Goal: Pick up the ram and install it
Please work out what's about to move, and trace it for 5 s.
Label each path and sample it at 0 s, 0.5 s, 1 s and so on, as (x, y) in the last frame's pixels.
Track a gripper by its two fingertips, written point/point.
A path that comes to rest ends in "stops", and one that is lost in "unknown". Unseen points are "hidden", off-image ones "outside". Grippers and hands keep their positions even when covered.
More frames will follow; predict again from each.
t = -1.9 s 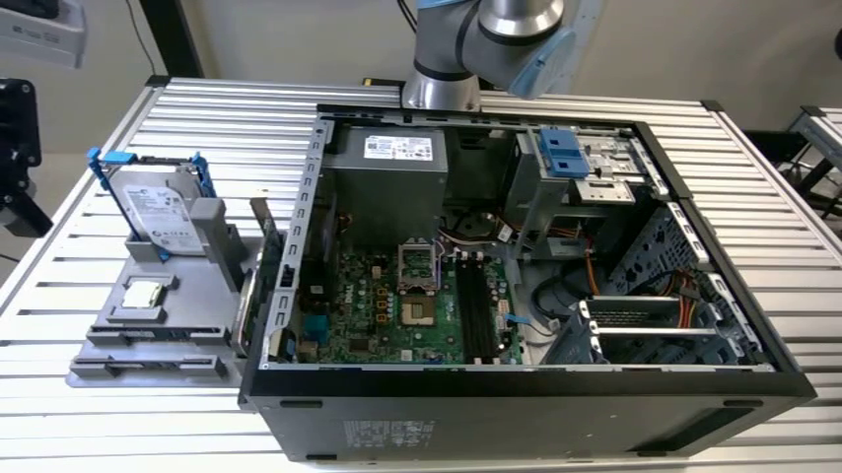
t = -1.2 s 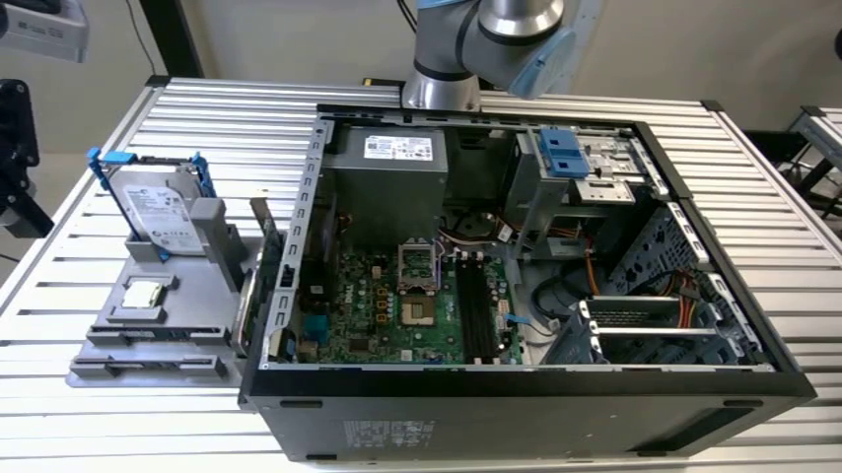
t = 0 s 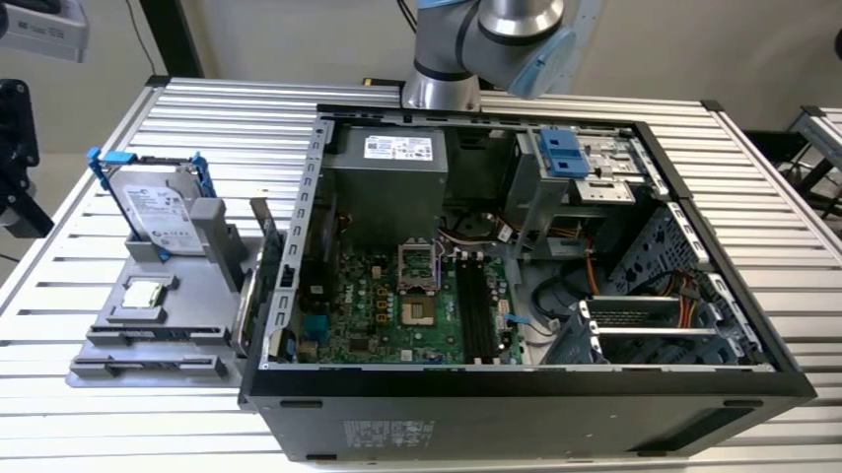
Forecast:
gripper: (49, 199)/(8, 262) (55, 183)/outside (55, 183)/outside (57, 185)/outside (61, 187)/(3, 278) (65, 190)/(9, 280) (69, 194)/(13, 283) (70, 196)/(16, 285) stops

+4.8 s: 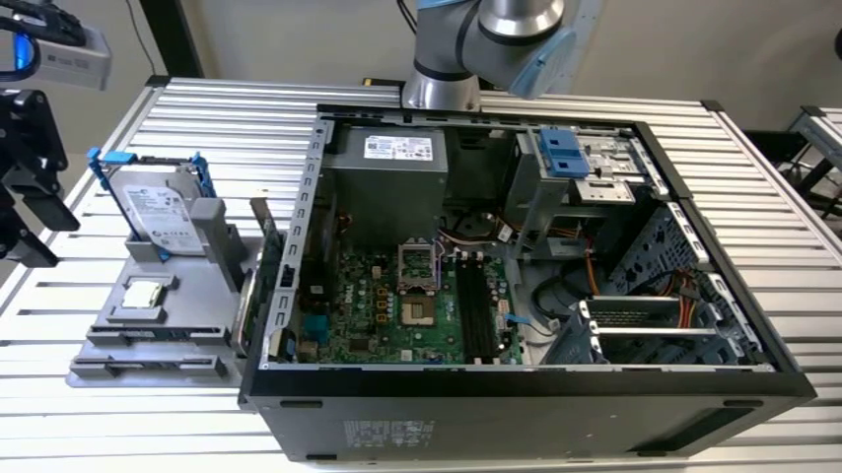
gripper: (72, 198)/(19, 288) (73, 200)/(20, 289) (74, 201)/(22, 290) (76, 203)/(23, 292) (77, 205)/(26, 293) (79, 207)/(28, 295) (80, 209)/(30, 297) (82, 211)/(32, 299) (85, 215)/(36, 302) (90, 221)/(42, 307) (95, 227)/(50, 313)

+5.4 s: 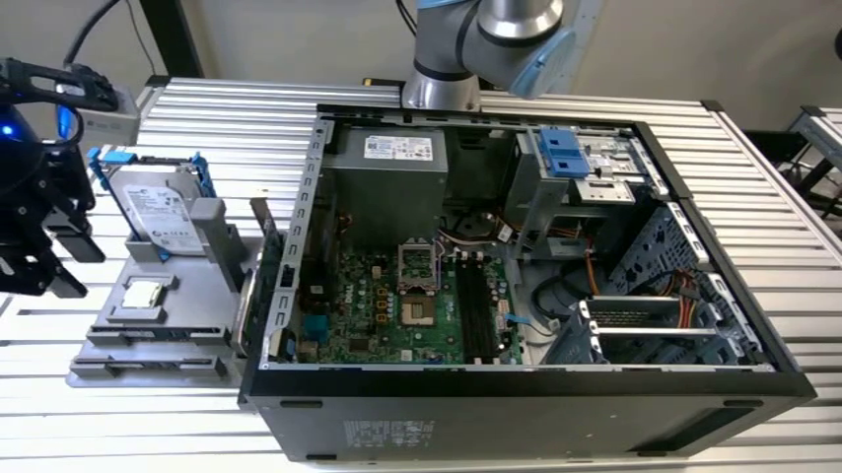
gripper: (99, 233)/(55, 319) (103, 242)/(60, 328) (105, 250)/(63, 337) (107, 262)/(65, 350) (110, 270)/(69, 358) (114, 274)/(75, 361) (118, 275)/(81, 362) (122, 281)/(87, 366) (126, 286)/(92, 370) (129, 291)/(95, 375) (133, 296)/(100, 378)

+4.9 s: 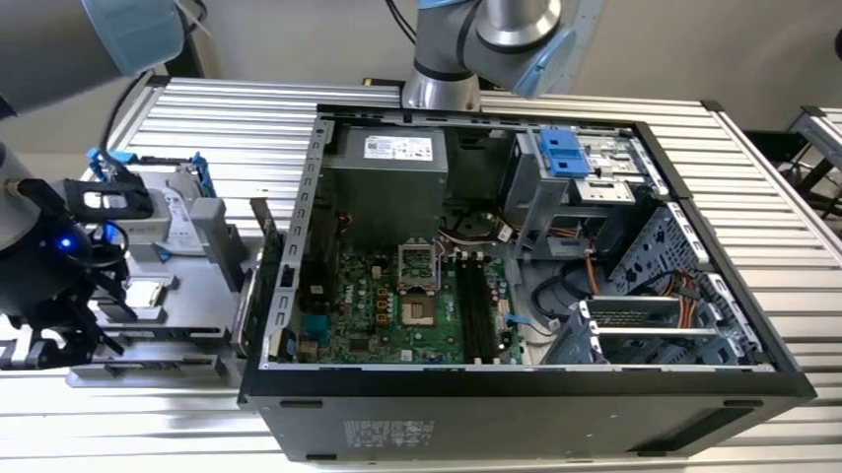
gripper: (132, 295)/(99, 378) (135, 300)/(103, 382) (138, 305)/(107, 387) (141, 311)/(111, 392) (144, 317)/(115, 398) (147, 322)/(119, 402) (148, 323)/(119, 403) (148, 322)/(119, 402) (146, 322)/(117, 402) (144, 322)/(115, 402) (139, 351)/(130, 376)

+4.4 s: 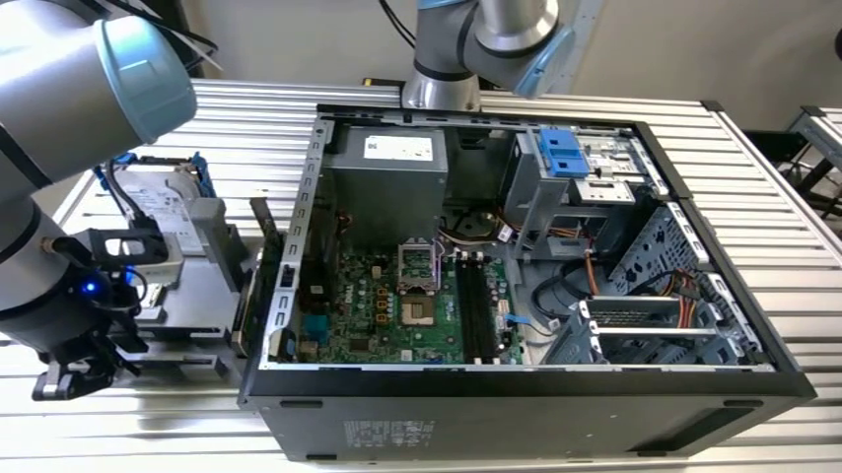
gripper: (144, 322)/(115, 402) (144, 322)/(115, 402) (136, 364)/(136, 364) (136, 364)/(136, 364) (136, 364)/(136, 364) (136, 364)/(136, 364) (136, 364)/(136, 364) (135, 363)/(135, 363) (132, 361)/(132, 361) (129, 357)/(129, 357) (126, 354)/(126, 354)

